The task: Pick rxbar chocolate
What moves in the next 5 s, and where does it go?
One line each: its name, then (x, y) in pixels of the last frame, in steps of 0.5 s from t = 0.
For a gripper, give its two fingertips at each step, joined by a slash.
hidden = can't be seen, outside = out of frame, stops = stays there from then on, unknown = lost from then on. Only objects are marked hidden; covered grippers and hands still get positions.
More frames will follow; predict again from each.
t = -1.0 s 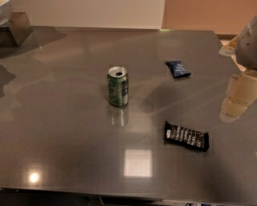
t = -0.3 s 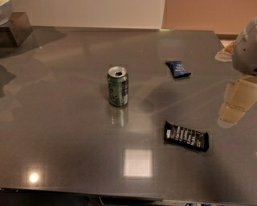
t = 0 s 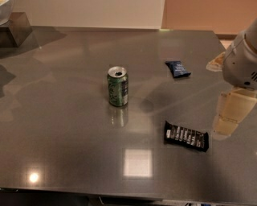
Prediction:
black chocolate RXBAR: (186, 137) (186, 137) (186, 137) (186, 137) (186, 137) (187, 136) (188, 136) (191, 135) (194, 134) (195, 122) (196, 105)
robot gripper: (208, 67)/(219, 137) (197, 81)/(207, 149) (190, 90)/(197, 154) (187, 97)/(193, 156) (185, 105)/(190, 158) (183, 113)/(187, 155) (183, 124)/(186, 143) (187, 123)/(189, 139) (190, 121)/(192, 128) (191, 110)/(194, 116) (192, 92)/(195, 98)

